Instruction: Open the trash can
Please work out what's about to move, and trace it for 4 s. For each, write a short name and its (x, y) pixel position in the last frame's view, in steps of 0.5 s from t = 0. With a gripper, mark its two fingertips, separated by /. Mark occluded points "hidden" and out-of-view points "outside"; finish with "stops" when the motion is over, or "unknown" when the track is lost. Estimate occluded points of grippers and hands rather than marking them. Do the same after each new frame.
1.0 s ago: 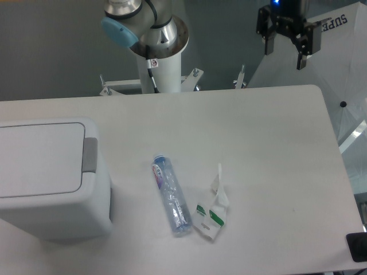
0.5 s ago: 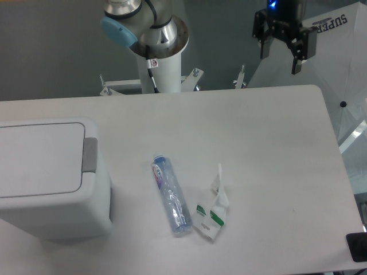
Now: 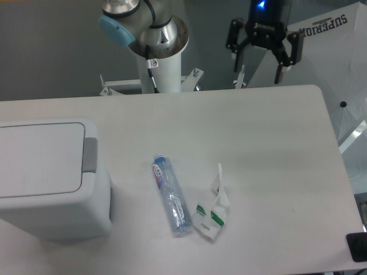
gripper: (276, 82)/(239, 72) (240, 95)/(198, 85) (191, 117)/(147, 110) (159, 141)/(116, 132) (146, 160)/(102, 150) (140, 168)/(97, 157) (140, 169)/(97, 158) stops

